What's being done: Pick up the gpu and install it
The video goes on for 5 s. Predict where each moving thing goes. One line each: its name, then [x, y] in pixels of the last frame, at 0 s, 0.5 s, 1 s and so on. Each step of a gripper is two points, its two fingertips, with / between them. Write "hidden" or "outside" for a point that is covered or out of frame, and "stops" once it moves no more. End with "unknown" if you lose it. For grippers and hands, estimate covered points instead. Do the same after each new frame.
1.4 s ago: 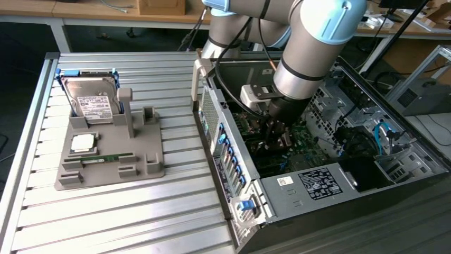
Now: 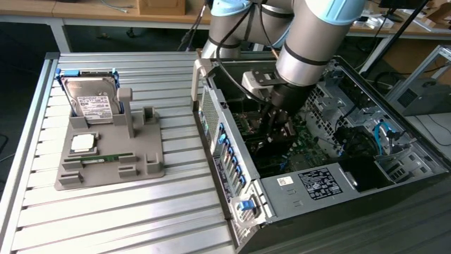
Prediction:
gripper: [261, 133]/[267, 144] [263, 132]/[266, 138] [272, 134]/[272, 134] [282, 133]/[282, 133] [285, 133]/[285, 133] [285, 133]/[285, 133] [283, 134]/[283, 134] [274, 135]/[274, 135] [264, 137]/[264, 137] [257, 139]/[257, 139] [255, 140]/[255, 140]

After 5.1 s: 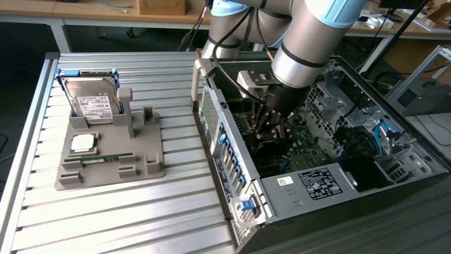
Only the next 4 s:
gripper: [254, 141]/[255, 141] [254, 141]/[254, 141] [254, 142]/[254, 142] [253, 142]/[253, 142] [253, 143]/[253, 143] [253, 143]/[253, 143] [255, 140]/[255, 140] [263, 139]/[263, 139] [269, 138]/[270, 138]

